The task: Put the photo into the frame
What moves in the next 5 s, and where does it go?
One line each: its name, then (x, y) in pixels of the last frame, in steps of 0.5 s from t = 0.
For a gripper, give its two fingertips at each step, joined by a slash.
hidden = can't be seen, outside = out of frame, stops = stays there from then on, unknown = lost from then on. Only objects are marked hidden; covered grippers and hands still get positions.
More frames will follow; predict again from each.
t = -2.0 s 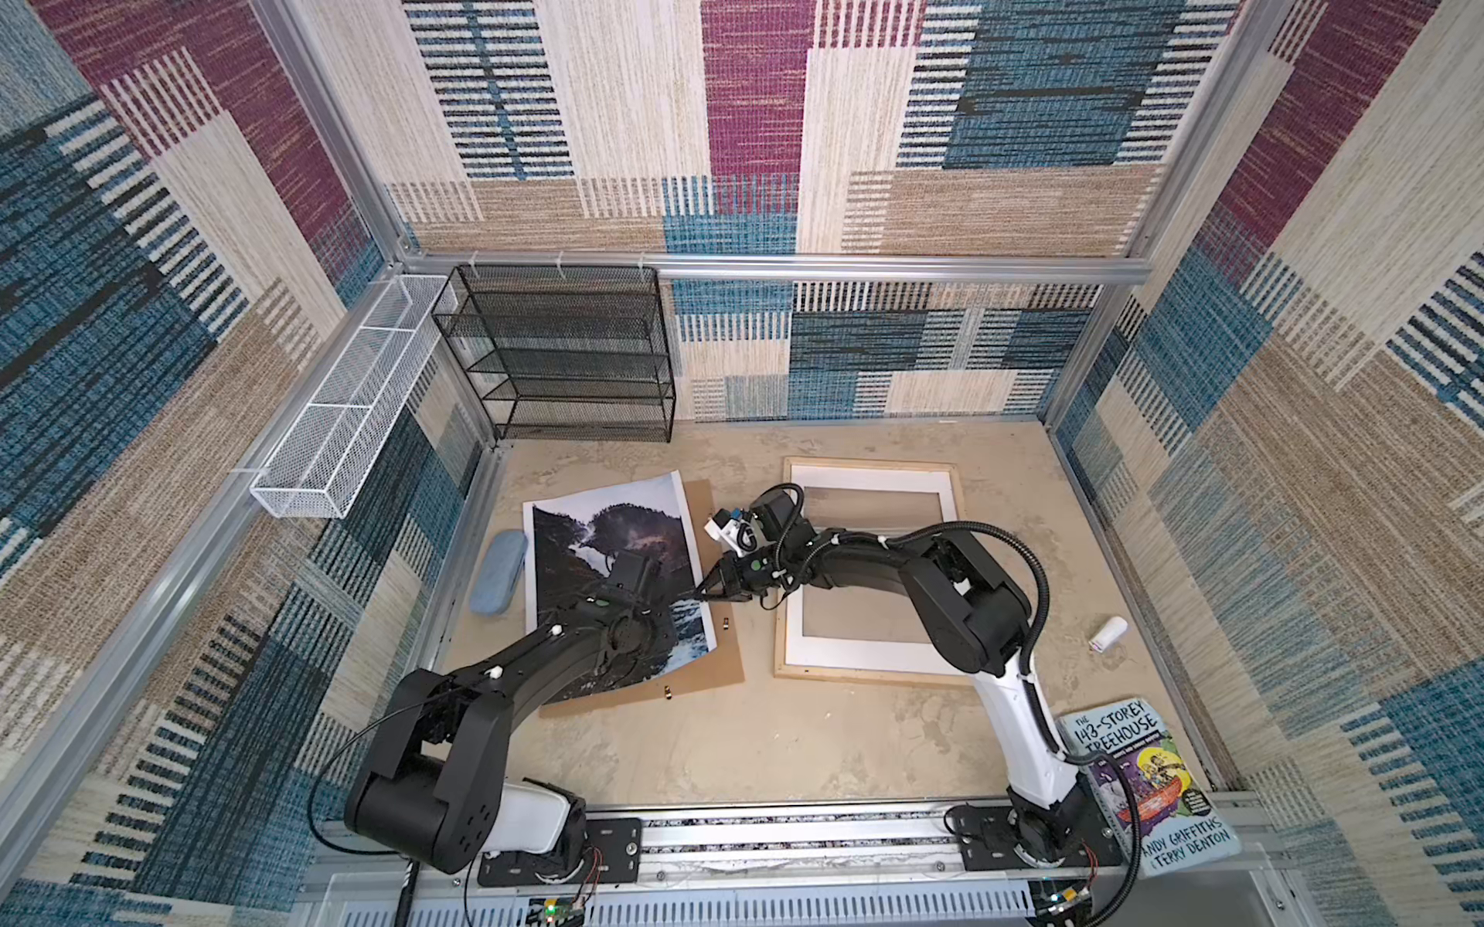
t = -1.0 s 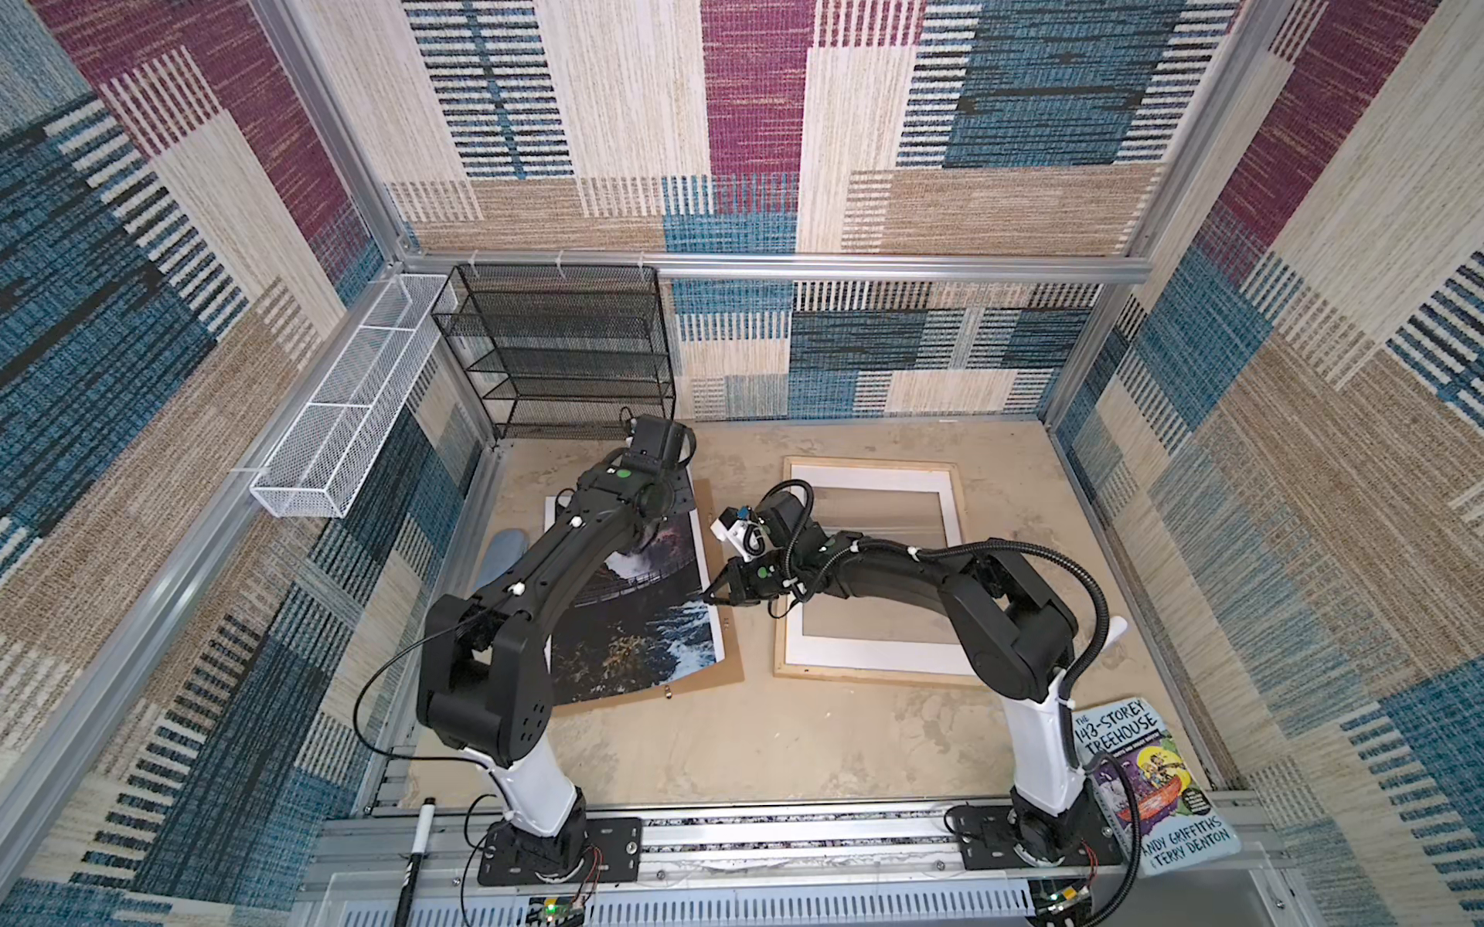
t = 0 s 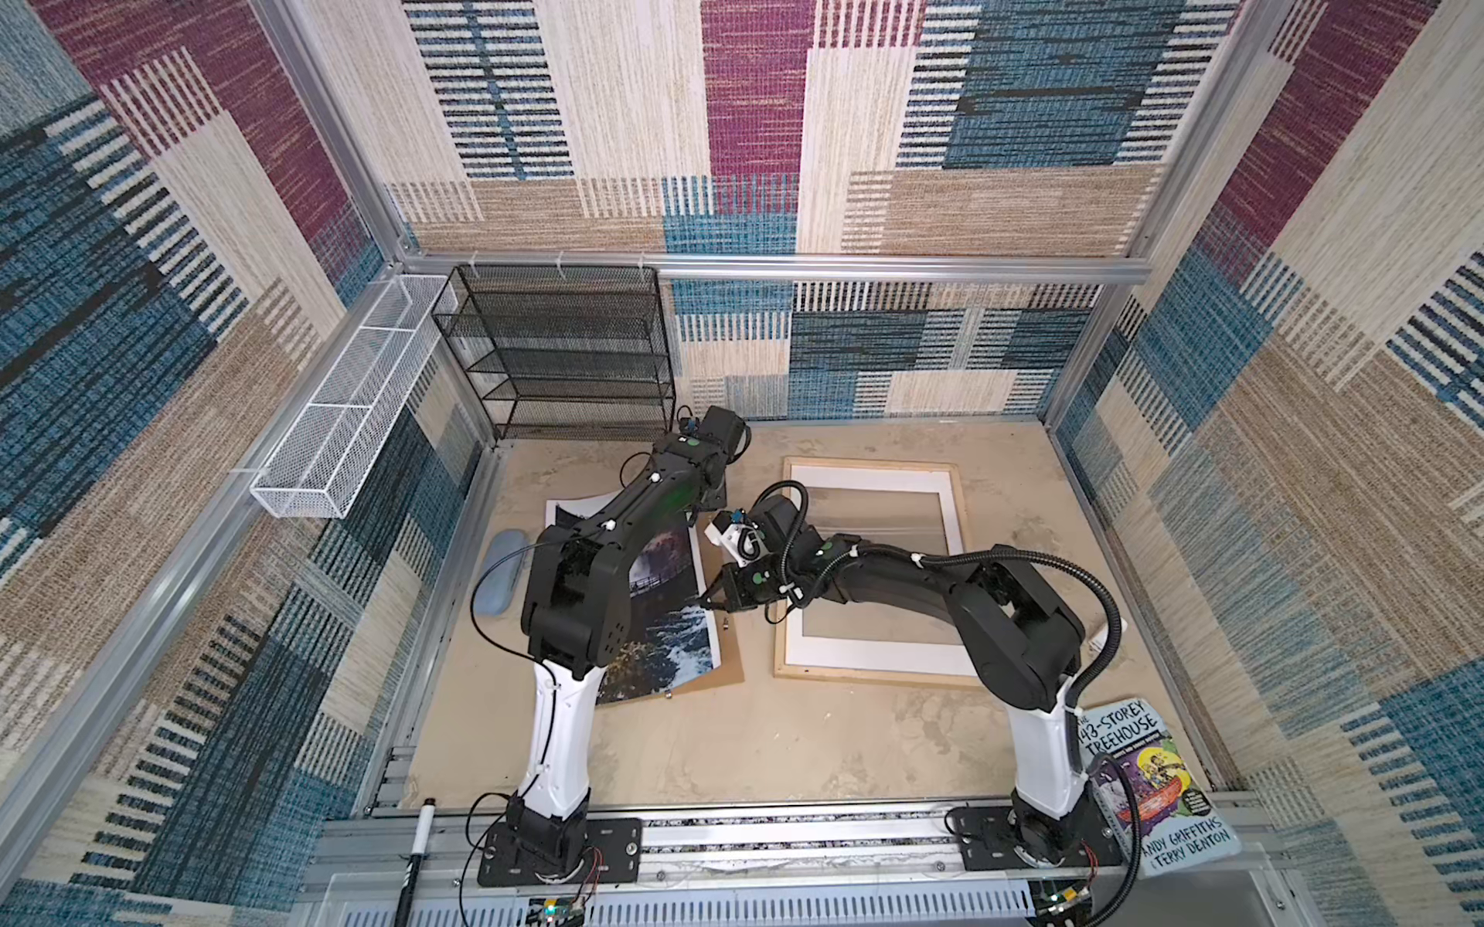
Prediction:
landscape photo with white back: (628, 589) (630, 587) (632, 586) (639, 579) (669, 566) (719, 543) (797, 505) (784, 540) (768, 561) (749, 563) (737, 563)
robot's left gripper: (676, 497)/(695, 497) (678, 503)/(693, 503) (684, 502)/(685, 502) (684, 491)/(685, 491) (728, 466)/(729, 467) (769, 442)/(770, 443) (796, 417)/(797, 417) (724, 455)/(725, 455) (706, 479)/(707, 479) (680, 487)/(681, 487) (668, 490)/(669, 490)
robot's right gripper: (701, 602)/(701, 602) (701, 601)/(702, 601) (700, 600)/(706, 599) (729, 579)/(749, 574) (784, 561)/(809, 559) (820, 558)/(844, 557) (847, 539)/(873, 537) (843, 535)/(871, 542) (835, 551)/(867, 563) (819, 556)/(847, 566) (800, 558)/(828, 565)

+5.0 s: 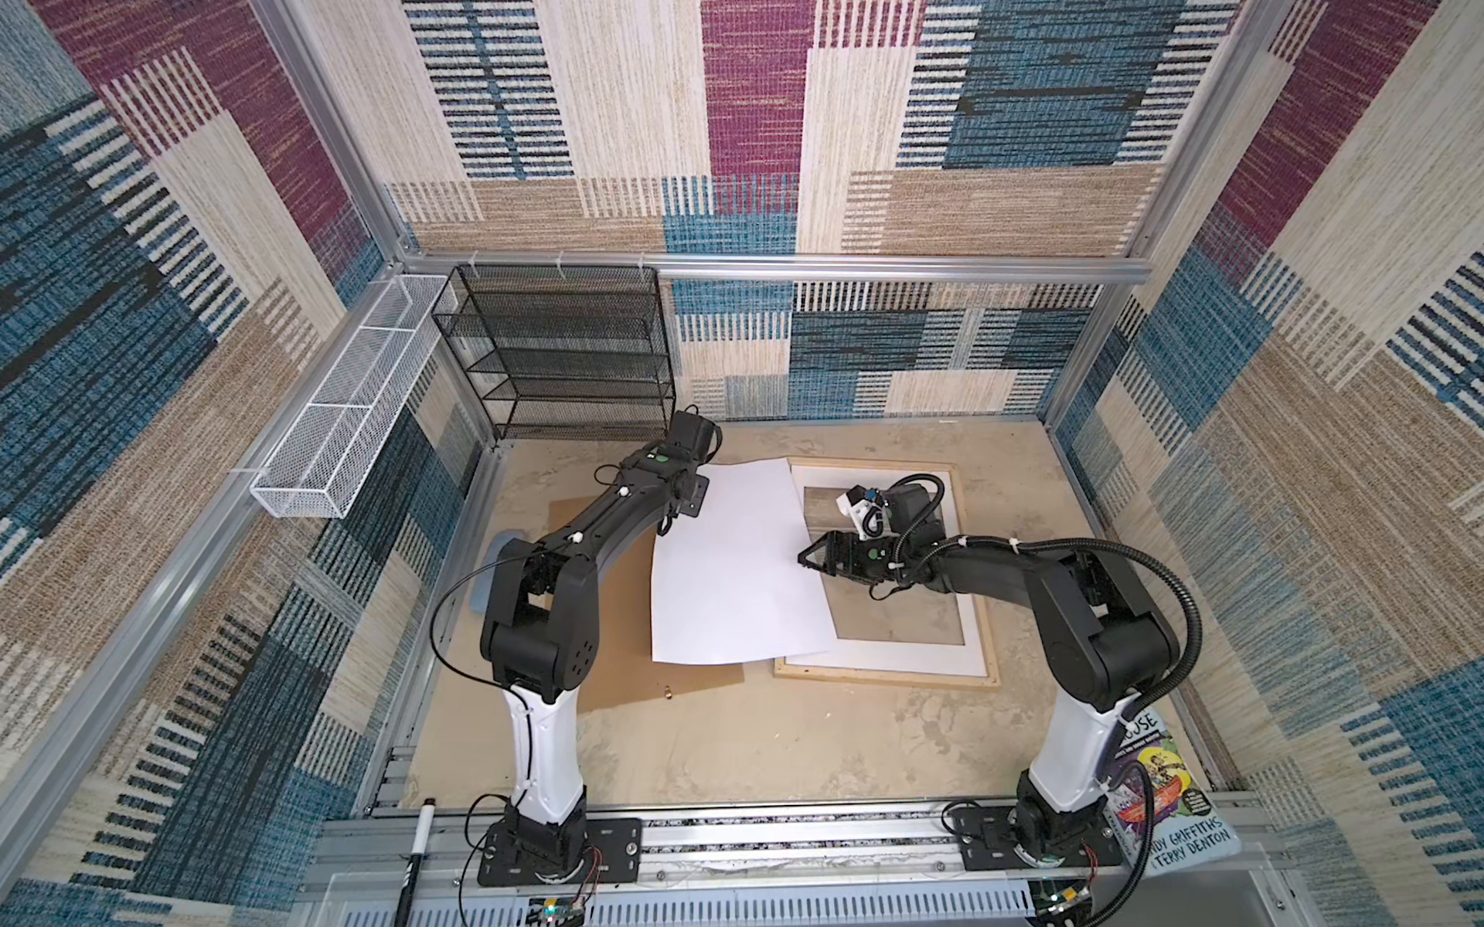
landscape photo with white back: (737, 563) (739, 564) (738, 565) (739, 561) (777, 561) (829, 553) (858, 553) (881, 554) stops
robot's left gripper: (668, 490)/(669, 490) (672, 487)/(673, 487) (674, 486)/(674, 487) (676, 483)/(676, 484) (702, 490)/(703, 490) (752, 486)/(753, 486) (794, 480)/(795, 479) (809, 483)/(810, 483) (805, 483)/(817, 483) (797, 484)/(809, 483) (782, 489)/(794, 488)
robot's right gripper: (800, 558)/(828, 565) (792, 562)/(816, 569) (800, 560)/(806, 562) (806, 561)/(807, 561) (851, 560)/(851, 561) (910, 560)/(911, 560) (959, 559)/(959, 559) (968, 564)/(969, 565) (970, 565)/(971, 565) (964, 568)/(964, 568) (956, 558)/(957, 558)

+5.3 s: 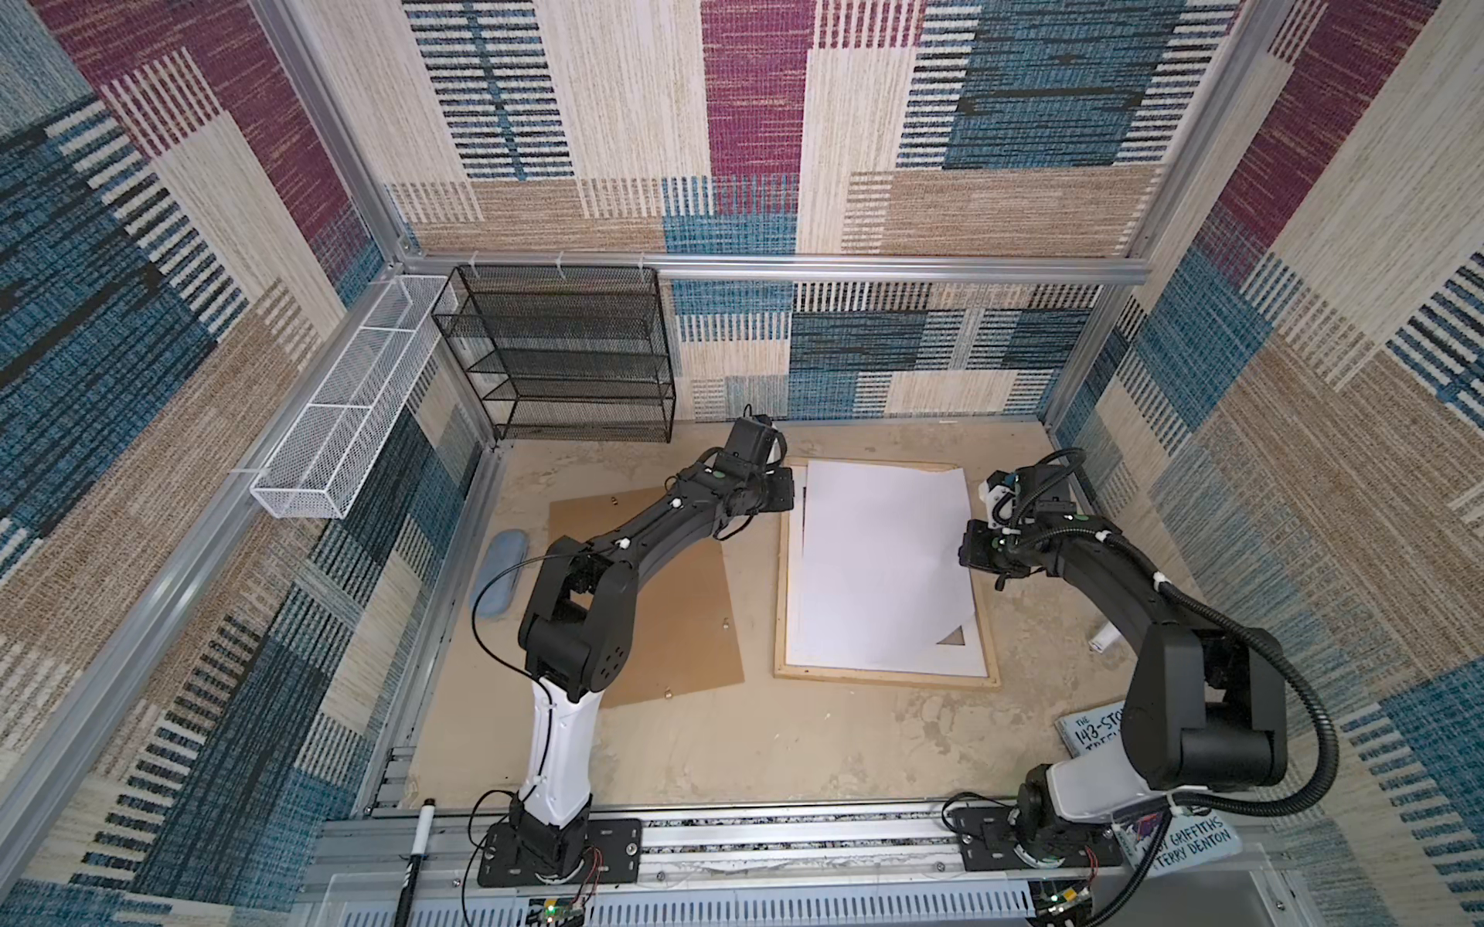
landscape photo with white back: (883, 563) (880, 563) (879, 560) (879, 556) (879, 542) (881, 498) (871, 490) (844, 502) (843, 528) (857, 561) (870, 561)
robot's left gripper: (778, 490)/(791, 489) (772, 492)/(784, 491) (769, 495)/(782, 494) (767, 499)/(779, 499) (766, 501)/(778, 500) (760, 500)/(772, 499) (718, 495)/(731, 494) (705, 502)/(718, 500) (711, 511)/(723, 509) (716, 510)/(728, 508) (731, 518)/(743, 516)
robot's right gripper: (961, 551)/(961, 551) (960, 550)/(960, 550) (952, 546)/(953, 546) (953, 541)/(953, 541) (950, 531)/(950, 531) (942, 488)/(943, 488) (898, 451)/(898, 451) (870, 434)/(870, 434) (904, 501)/(904, 501) (937, 538)/(938, 539) (957, 550)/(957, 550)

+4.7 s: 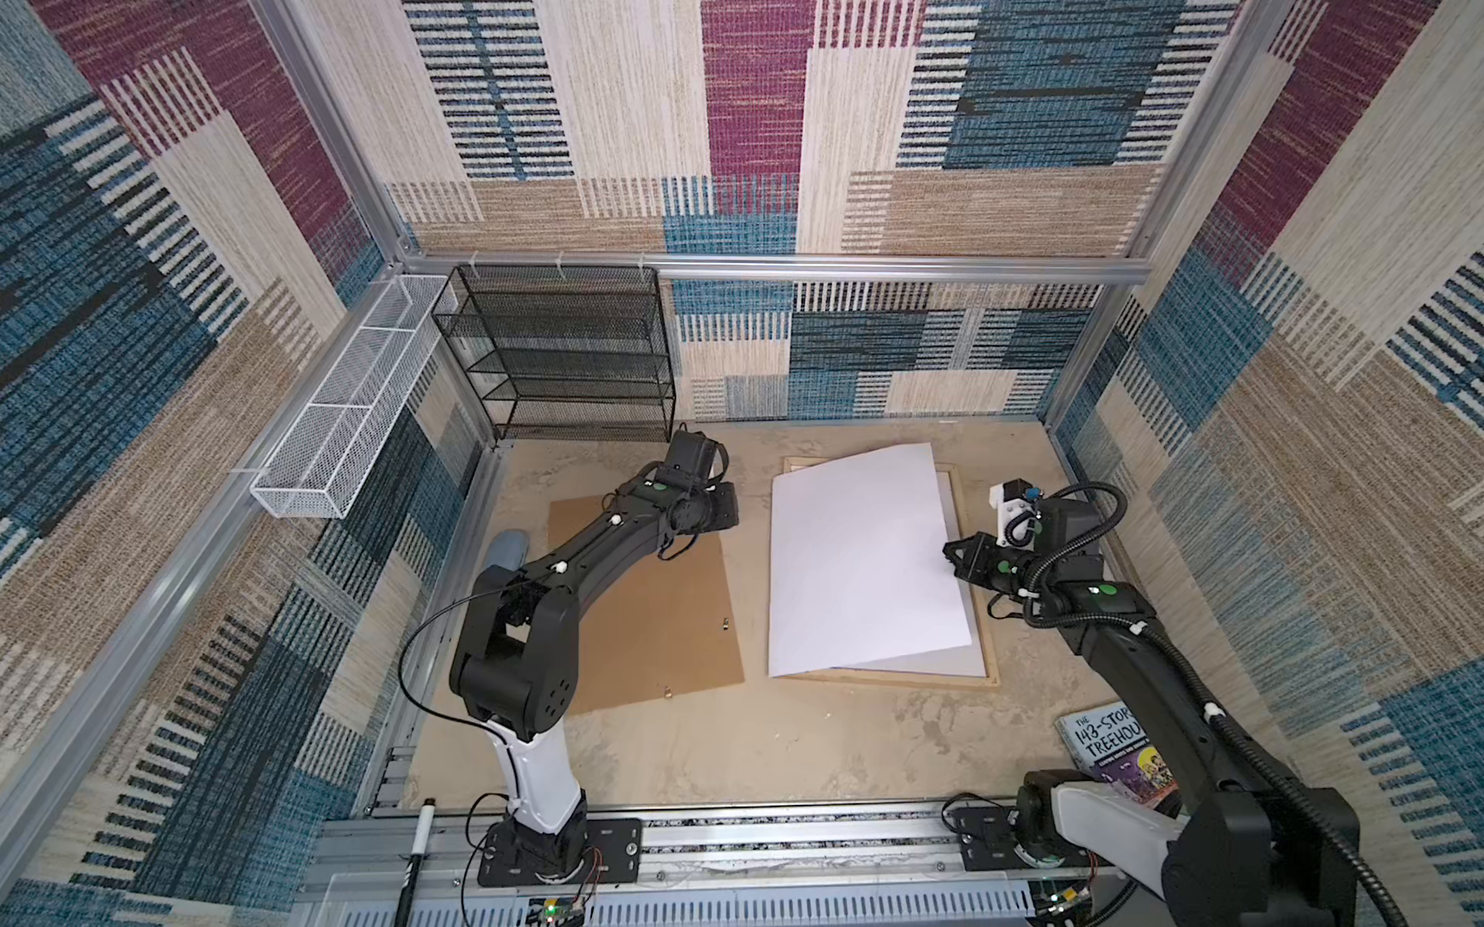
robot's left gripper: (720, 511)/(731, 509) (741, 529)/(753, 527) (773, 547)/(784, 546) (774, 549)/(785, 547) (776, 549)/(788, 547) (776, 549)/(788, 548) (774, 552)/(786, 551) (774, 552)/(785, 550) (769, 549)/(781, 548) (762, 563)/(774, 562) (741, 586)/(754, 585)
robot's right gripper: (946, 547)/(946, 547) (961, 554)/(961, 555) (968, 564)/(969, 564) (956, 568)/(957, 568) (949, 576)/(949, 576) (948, 576)/(965, 582) (945, 573)/(946, 574) (938, 564)/(970, 575) (946, 551)/(985, 564) (931, 522)/(969, 536) (917, 480)/(951, 492)

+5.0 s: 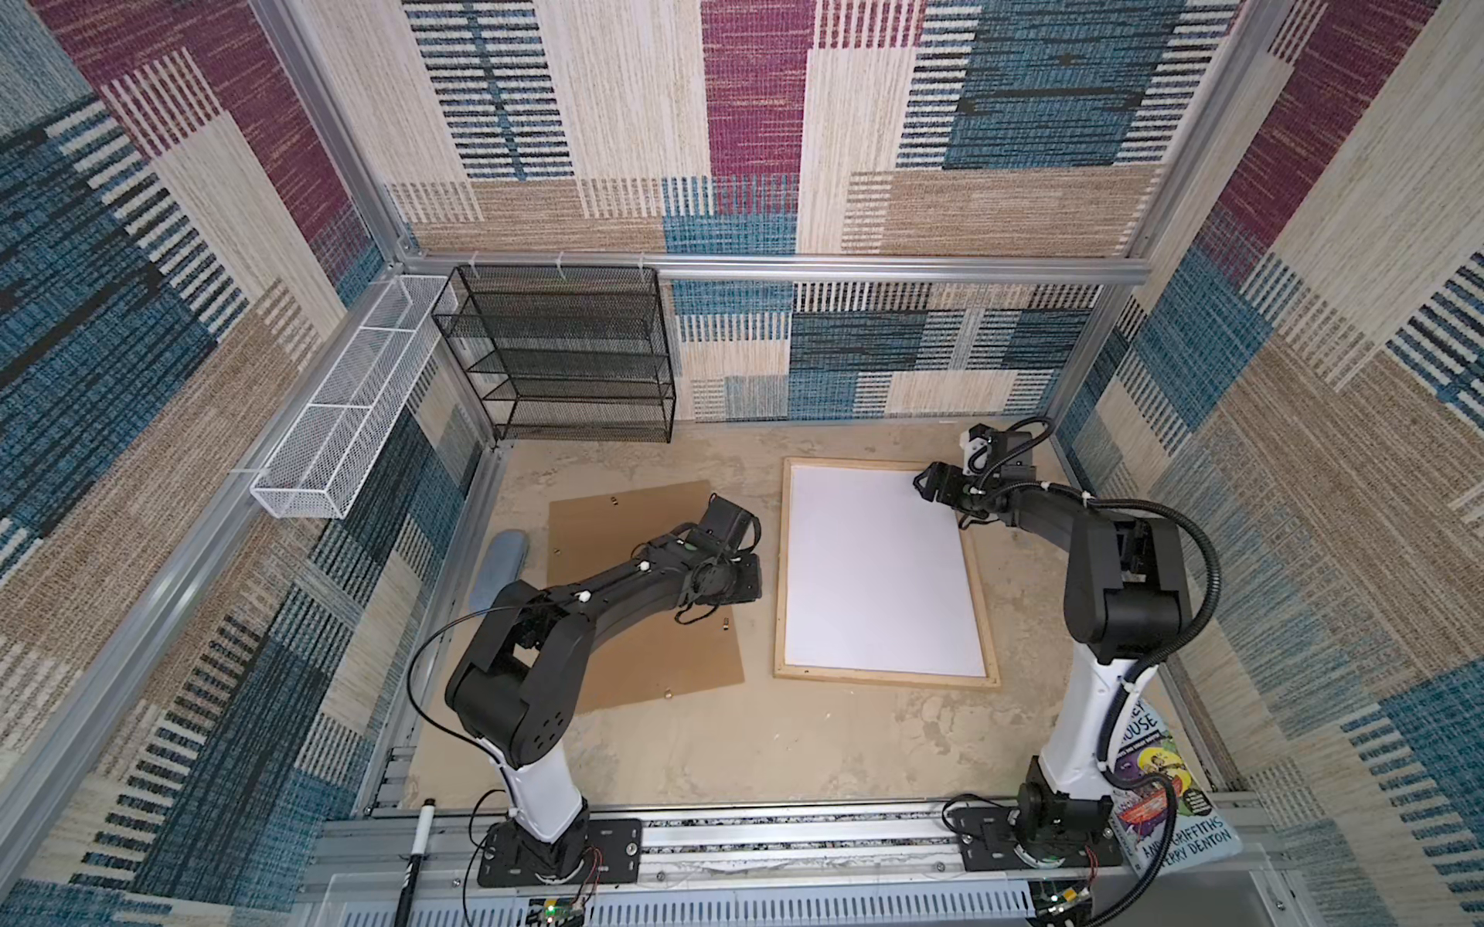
brown backing board: (635, 593) (635, 593) (635, 593) (635, 593) (638, 591) (646, 583) (654, 575) (654, 575) (654, 572) (651, 567) (653, 558)
robot's left gripper: (741, 586)/(754, 585) (670, 613)/(684, 610) (625, 631)/(640, 625) (618, 643)/(633, 636) (620, 644)/(635, 638) (641, 630)/(655, 624) (606, 633)/(627, 624) (561, 674)/(584, 654) (575, 667)/(594, 649) (574, 667)/(594, 649) (569, 631)/(589, 612)
robot's right gripper: (917, 480)/(951, 492) (907, 478)/(938, 490) (848, 493)/(880, 498) (755, 534)/(786, 533) (744, 550)/(776, 549) (760, 547)/(796, 547) (737, 545)/(771, 542) (722, 561)/(756, 557) (720, 567)/(752, 563) (713, 575)/(743, 569) (717, 583)/(747, 577)

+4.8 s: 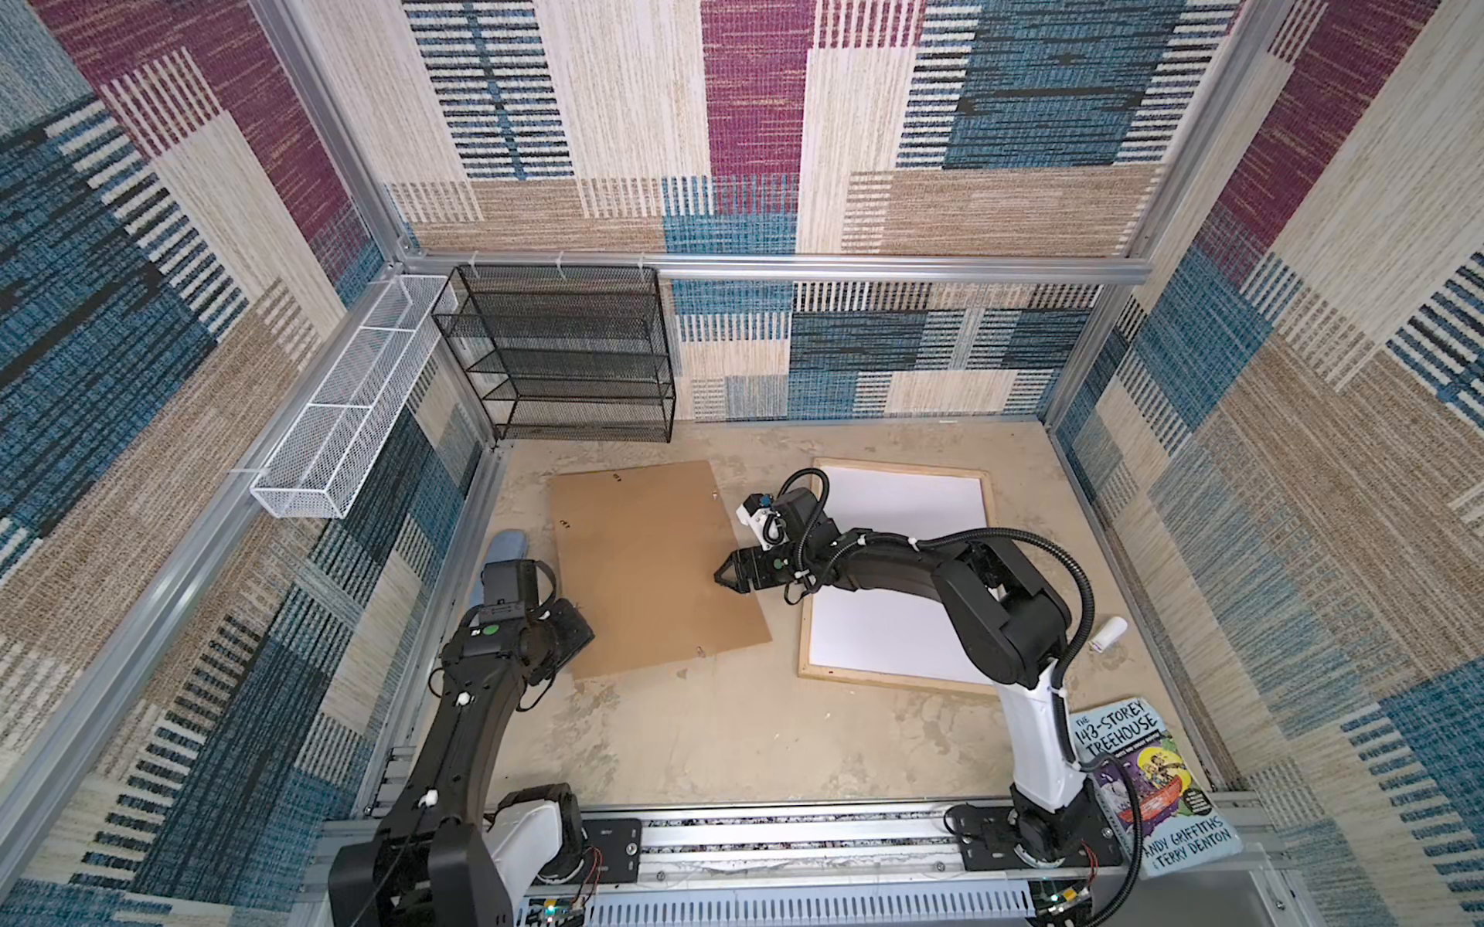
brown backing board: (649, 563) (658, 549) (658, 540) (656, 542) (656, 544) (658, 543) (660, 546) (682, 526) (707, 500) (766, 484) (827, 483)
robot's left gripper: (569, 646)/(588, 627) (575, 614)/(595, 597) (597, 595)/(615, 580) (598, 596)/(605, 591) (600, 600)/(607, 595) (607, 596)/(614, 592) (611, 598)/(613, 597) (614, 597)/(616, 596) (634, 572)/(635, 571) (698, 540)/(698, 540) (750, 546)/(751, 545)
robot's right gripper: (716, 579)/(746, 573) (718, 585)/(749, 578) (711, 598)/(739, 593) (711, 601)/(738, 597) (712, 604)/(738, 595) (712, 607)/(736, 596) (714, 609)/(738, 597) (760, 563)/(785, 557) (850, 504)/(882, 510) (972, 524)/(1013, 548) (977, 547)/(1016, 573)

